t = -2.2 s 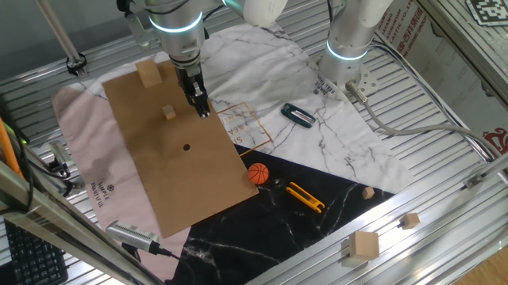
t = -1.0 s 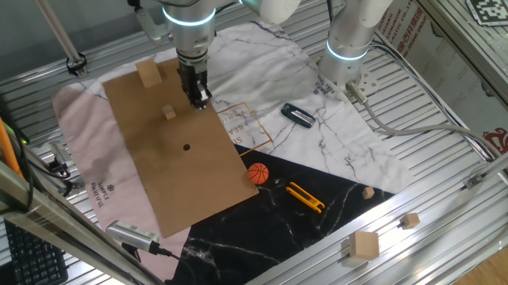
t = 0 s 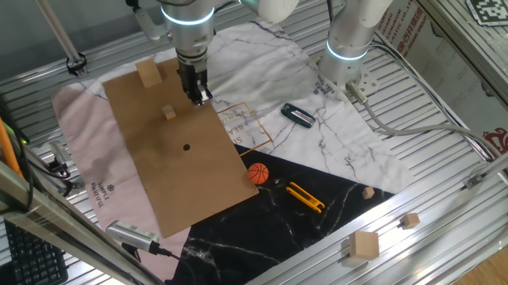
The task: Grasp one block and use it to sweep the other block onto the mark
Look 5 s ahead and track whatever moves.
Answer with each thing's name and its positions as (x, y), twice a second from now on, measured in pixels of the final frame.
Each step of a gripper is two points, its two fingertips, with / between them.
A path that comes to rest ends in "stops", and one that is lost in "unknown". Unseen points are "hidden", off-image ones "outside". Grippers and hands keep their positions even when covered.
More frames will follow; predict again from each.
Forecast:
robot gripper: (198, 106)/(199, 108) (192, 94)/(194, 95) (187, 82)/(188, 83) (175, 70)/(177, 71) (163, 58)/(165, 59) (156, 55)/(157, 56) stops

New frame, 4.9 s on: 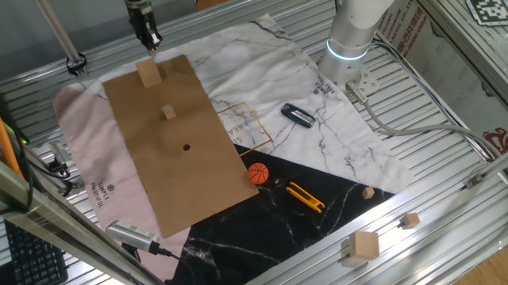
robot gripper: (153, 57)/(155, 58) (152, 55)/(154, 56) (151, 53)/(152, 54) (148, 55)/(150, 55) (146, 56)/(147, 56) (145, 57)/(147, 58) stops

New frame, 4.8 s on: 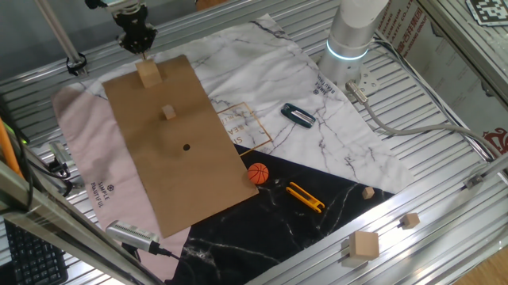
robot gripper: (144, 59)/(146, 59) (143, 61)/(147, 59) (137, 63)/(150, 58) (132, 65)/(154, 57) (126, 67)/(157, 56) (128, 71)/(160, 60) (129, 74)/(161, 63) (130, 76)/(162, 66) (131, 77)/(163, 66) stops

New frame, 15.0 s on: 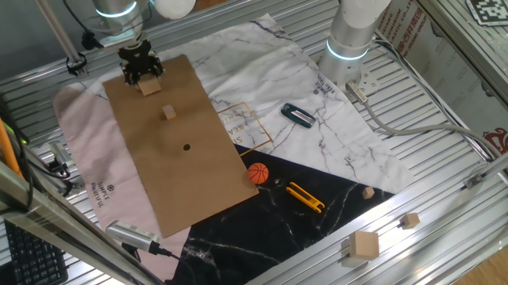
large wooden block: (148, 82) (151, 86) (154, 90) (157, 93) (160, 95) (162, 97) (164, 100) (166, 103) (167, 106) (169, 110) (171, 114)
small wooden block: (168, 112) (168, 112) (168, 112) (168, 112) (168, 112) (168, 112) (169, 113) (171, 116) (172, 120) (173, 123) (175, 127)
robot gripper: (139, 89)/(159, 82) (141, 93)/(161, 85) (145, 97)/(165, 89) (148, 100)/(167, 92) (150, 102)/(170, 94) (153, 104)/(173, 96) (155, 107)/(174, 99) (156, 110)/(176, 102) (157, 113)/(177, 105) (159, 117)/(179, 109) (160, 120)/(180, 112)

